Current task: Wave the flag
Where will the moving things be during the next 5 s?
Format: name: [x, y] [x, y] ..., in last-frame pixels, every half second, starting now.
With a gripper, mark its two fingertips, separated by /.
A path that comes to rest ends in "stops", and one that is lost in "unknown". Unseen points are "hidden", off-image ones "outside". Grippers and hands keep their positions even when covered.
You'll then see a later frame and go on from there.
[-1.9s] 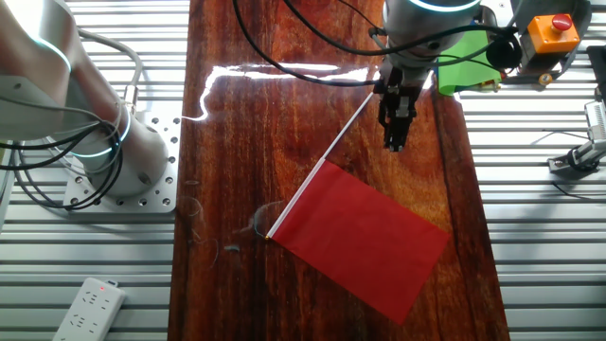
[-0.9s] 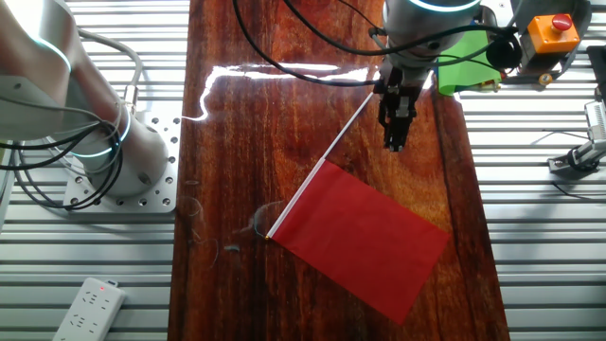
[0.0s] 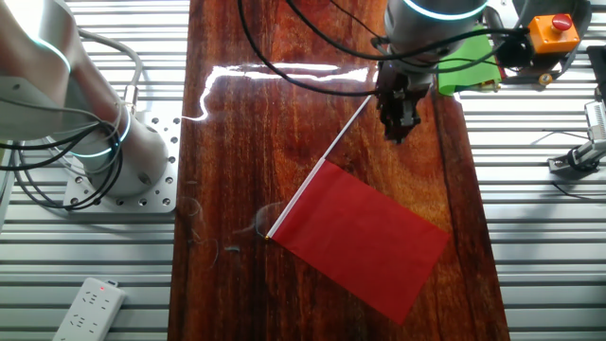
gripper: [382, 106]/[390, 138] [386, 120]/[387, 124] [388, 121]/[388, 121] [390, 120]/[390, 120] [390, 120]/[390, 120] [390, 120]/[390, 120] [390, 119]/[390, 119] [392, 118]/[392, 118] [413, 111]/[413, 111] [416, 108]/[416, 108] [415, 105]/[415, 105]

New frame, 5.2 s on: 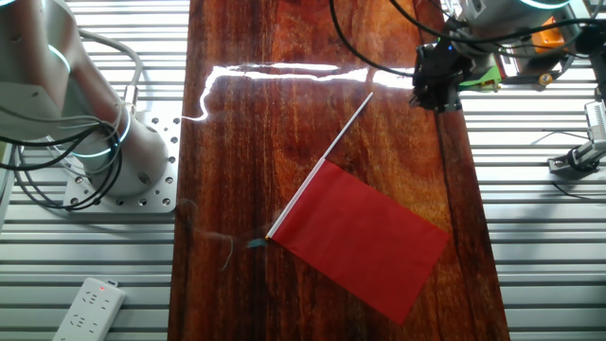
gripper: [413, 103]/[413, 103] [412, 102]/[412, 102] [405, 103]/[405, 103] [391, 106]/[391, 106] [380, 109]/[380, 109] [374, 110]/[374, 110] [371, 114]/[371, 114] stops

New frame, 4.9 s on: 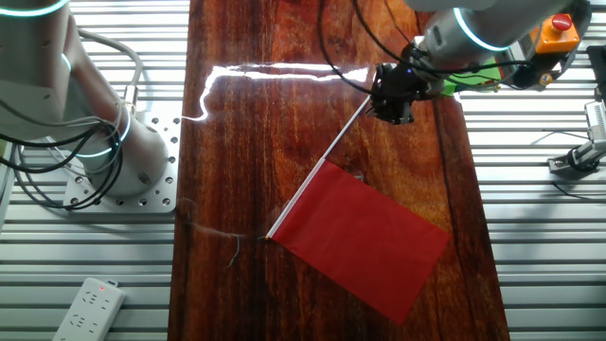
gripper: [369, 114]/[369, 114] [369, 114]/[369, 114] [373, 107]/[373, 107] [370, 99]/[370, 99] [362, 98]/[362, 98] [355, 101]/[355, 101] [355, 103]/[355, 103] [356, 104]/[360, 109] [363, 103]/[367, 110] stops

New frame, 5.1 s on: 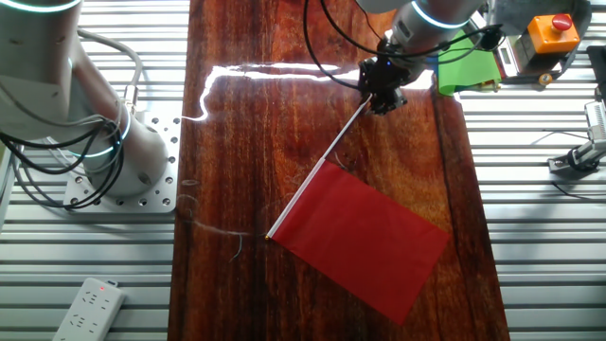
red flag on white stick: [357, 234] [357, 234] [357, 234] [357, 234] [293, 221] [263, 205] [268, 189] [274, 159] [273, 133] [271, 128] [269, 124]
gripper: [363, 104]/[367, 111] [363, 102]/[367, 109] [360, 101]/[365, 108] [360, 98]/[365, 105] [361, 99]/[365, 104] [367, 98]/[367, 99] [382, 85]/[382, 86] [392, 66]/[392, 66] [400, 40]/[400, 41] [400, 53]/[400, 54] [396, 82]/[397, 83]

